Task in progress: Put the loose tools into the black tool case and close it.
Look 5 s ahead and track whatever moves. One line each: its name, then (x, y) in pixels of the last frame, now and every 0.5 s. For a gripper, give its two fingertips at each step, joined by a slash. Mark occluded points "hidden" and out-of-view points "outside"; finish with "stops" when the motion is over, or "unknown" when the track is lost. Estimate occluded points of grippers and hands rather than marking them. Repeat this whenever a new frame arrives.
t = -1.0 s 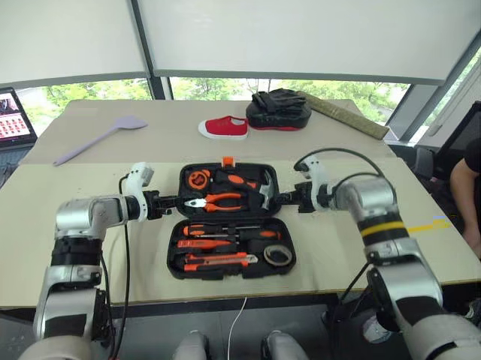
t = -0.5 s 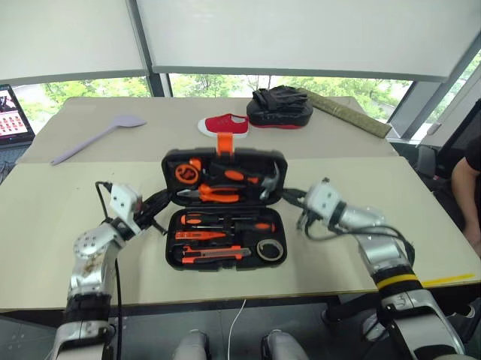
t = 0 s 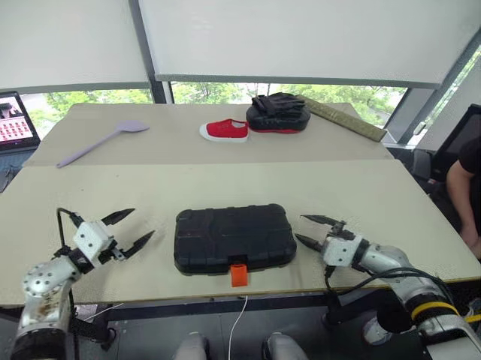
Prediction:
black tool case: (234, 239) (232, 239) (227, 230) (227, 224) (222, 223) (219, 226) (216, 227) (216, 228) (213, 227) stops
left gripper: (135, 209)/(156, 230) (185, 191)/(185, 193) (177, 223)/(177, 227) (207, 206)/(207, 209) (245, 211)/(245, 213) (240, 213)/(240, 215) (238, 214)/(238, 216) (238, 214)/(238, 217) (236, 214)/(236, 216) stops
right gripper: (300, 215)/(294, 233) (286, 281)/(286, 283) (268, 245)/(268, 247) (279, 233)/(279, 235) (269, 239)/(269, 241) (257, 243)/(257, 245) (250, 245)/(250, 247) (243, 247)/(243, 249) (238, 237)/(238, 239) (238, 234)/(238, 236) (245, 243)/(245, 246)

